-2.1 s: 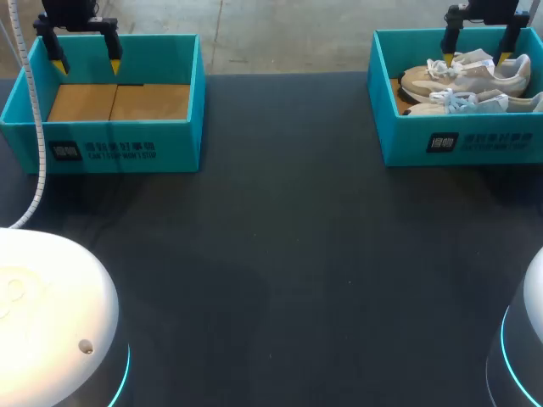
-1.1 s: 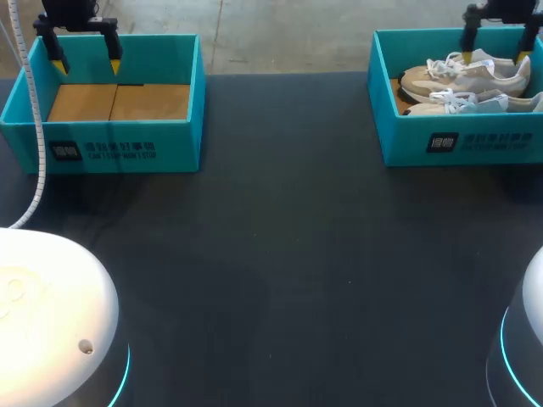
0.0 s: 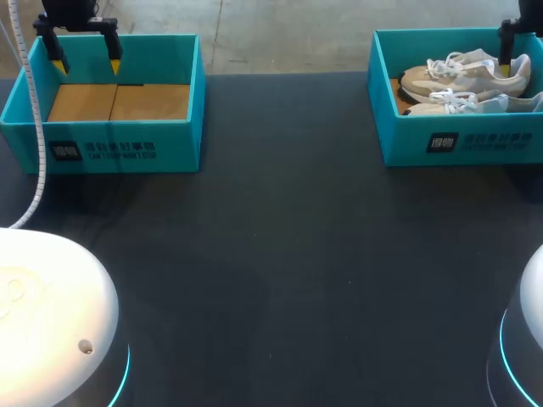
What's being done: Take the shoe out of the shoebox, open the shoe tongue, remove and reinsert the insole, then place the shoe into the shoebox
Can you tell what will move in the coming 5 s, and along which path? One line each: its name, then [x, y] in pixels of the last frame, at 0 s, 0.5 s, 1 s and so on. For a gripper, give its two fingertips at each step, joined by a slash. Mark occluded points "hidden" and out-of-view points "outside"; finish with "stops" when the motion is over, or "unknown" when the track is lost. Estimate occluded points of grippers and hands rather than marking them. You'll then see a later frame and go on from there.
beige sneaker with white laces: [477, 120] [477, 120] [477, 120] [477, 120] [477, 120] [477, 120] [477, 120] [478, 118] [479, 104] [482, 86] [483, 68]
robot's right gripper: [509, 75]/outside [517, 76]/outside [519, 93]/outside [531, 101]/outside [533, 106]/outside [532, 113]/outside [528, 119]/outside [538, 120]/outside [539, 118]/outside outside outside

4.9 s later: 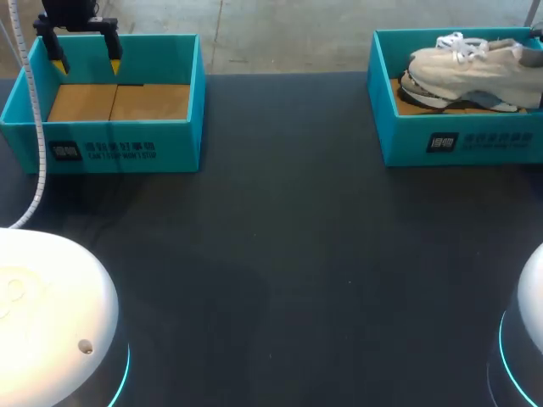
beige sneaker with white laces: [484, 71] [480, 55] [478, 43] [475, 44] [458, 52] [417, 79] [372, 109] [336, 144] [313, 176] [297, 205] [296, 225]
robot's right gripper: outside outside outside outside [541, 53]/outside [493, 82]/[499, 82] [453, 113]/[459, 113] [420, 154]/[425, 154] [397, 188]/[403, 188] [383, 212]/[389, 212] [376, 234]/[381, 234]

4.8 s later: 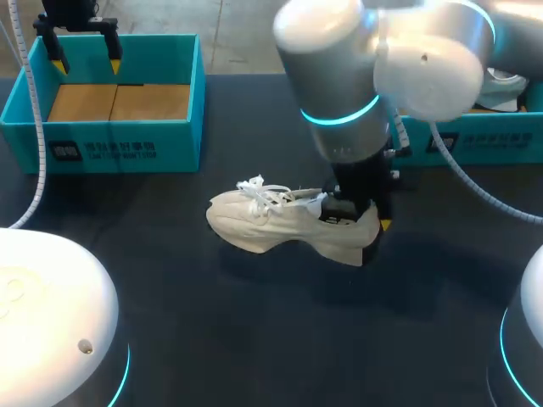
beige sneaker with white laces: [295, 221] [297, 231] [296, 237] [296, 241] stops
robot's right gripper: [377, 227]/[383, 227] [375, 241]/[380, 241] [372, 250]/[377, 250] [366, 251]/[378, 251] [354, 244]/[380, 244] [345, 224]/[377, 221] [352, 205]/[396, 184] [373, 201]/[400, 167] [388, 207]/[391, 169] [391, 206]/[393, 168] [412, 205]/[405, 168]

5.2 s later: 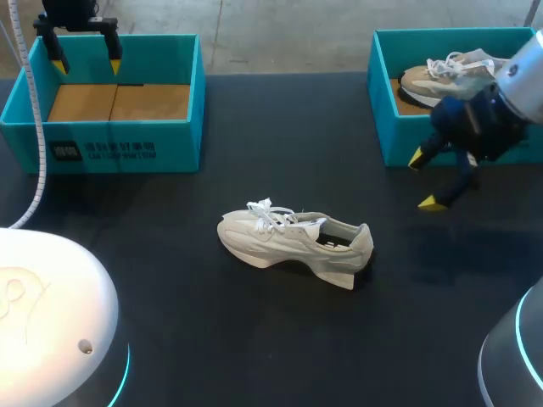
robot's right gripper: [424, 208]/[415, 171] [450, 222]/[437, 183] [456, 244]/[444, 204] [459, 247]/[449, 208] [458, 249]/[449, 209] [459, 249]/[449, 209] [459, 249]/[449, 209] [452, 251]/[445, 211] [433, 263]/[433, 224] [407, 275]/[415, 236] [381, 278]/[393, 241]

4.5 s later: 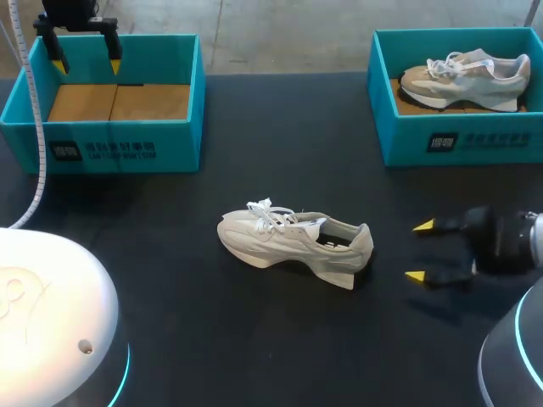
beige sneaker with white laces: [297, 242] [297, 242] [297, 242] [297, 242] [297, 242] [297, 242] [296, 244] [296, 248] [294, 255] stops
robot's right gripper: [407, 275]/[415, 236] [381, 278]/[393, 241] [367, 279]/[381, 242] [355, 276]/[370, 241] [342, 275]/[358, 240] [334, 276]/[348, 242] [334, 274]/[345, 243] [343, 272]/[347, 239] [343, 274]/[342, 241] stops

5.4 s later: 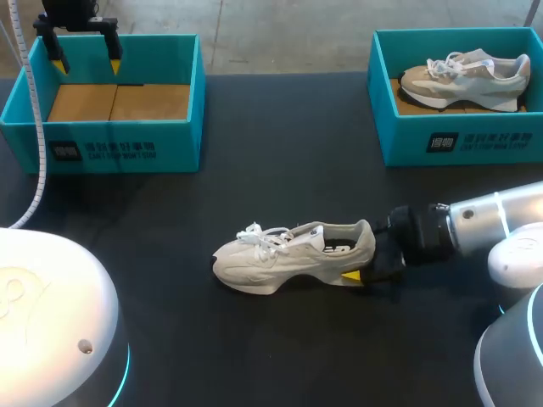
robot's left gripper: [70, 71]/[114, 70] [87, 78]/[132, 72] [124, 93]/[170, 85] [167, 116]/[215, 107] [201, 135]/[249, 130] [203, 133]/[250, 128] [222, 141]/[271, 139] [245, 180]/[296, 182] [243, 183]/[293, 184] [243, 201]/[293, 205] [269, 214]/[316, 218]

